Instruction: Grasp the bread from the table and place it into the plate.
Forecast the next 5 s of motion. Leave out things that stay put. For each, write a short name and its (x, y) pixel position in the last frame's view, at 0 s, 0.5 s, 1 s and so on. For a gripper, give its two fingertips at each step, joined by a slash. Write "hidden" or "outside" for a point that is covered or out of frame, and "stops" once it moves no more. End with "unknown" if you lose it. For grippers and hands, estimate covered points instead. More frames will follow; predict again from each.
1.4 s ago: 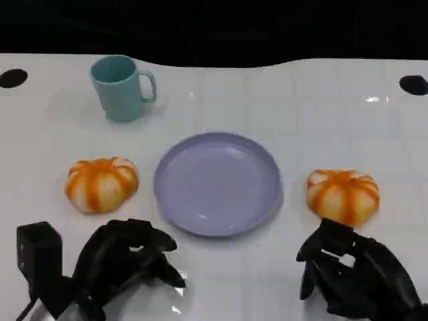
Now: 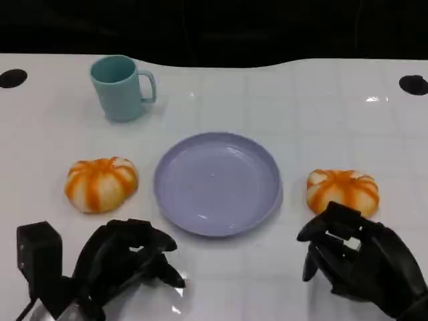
orange-striped bread roll: (343, 197) (343, 197) (343, 197) (343, 197) (343, 197) (343, 197) (343, 197) (341, 196) (337, 193) (333, 190) (324, 185)
right gripper: (305, 281)/(298, 239) (316, 239)/(299, 199) (335, 232)/(316, 161) (337, 229)/(316, 150) (334, 223)/(311, 146) (329, 218)/(307, 144) (326, 217)/(305, 149) (326, 221)/(306, 161) (319, 218)/(303, 166) (312, 215)/(300, 171) (303, 211)/(293, 177)

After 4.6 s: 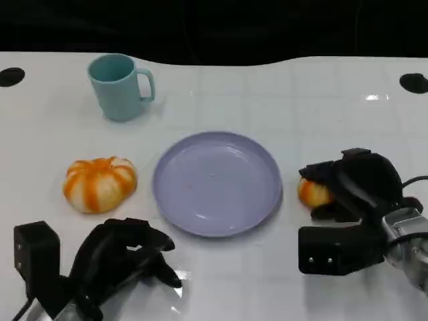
orange-striped bread roll: (332, 189) (322, 184) (316, 151) (284, 147) (261, 159) (237, 171) (233, 187) (232, 194) stops
left gripper: (181, 287)/(175, 247) (181, 287)/(175, 247) (183, 287)/(176, 247) (183, 289)/(176, 249) (182, 291)/(176, 252) (182, 294)/(175, 255) (182, 295)/(176, 256) (183, 296)/(177, 256) (185, 296)/(179, 255) stops
right gripper: (311, 215)/(299, 172) (301, 211)/(292, 178) (296, 173)/(289, 144) (272, 171)/(257, 145) (251, 185)/(232, 158) (231, 199)/(207, 172) (225, 202)/(197, 148) (234, 210)/(203, 144) (256, 216)/(237, 176) (276, 235)/(266, 210) (292, 263)/(285, 236)

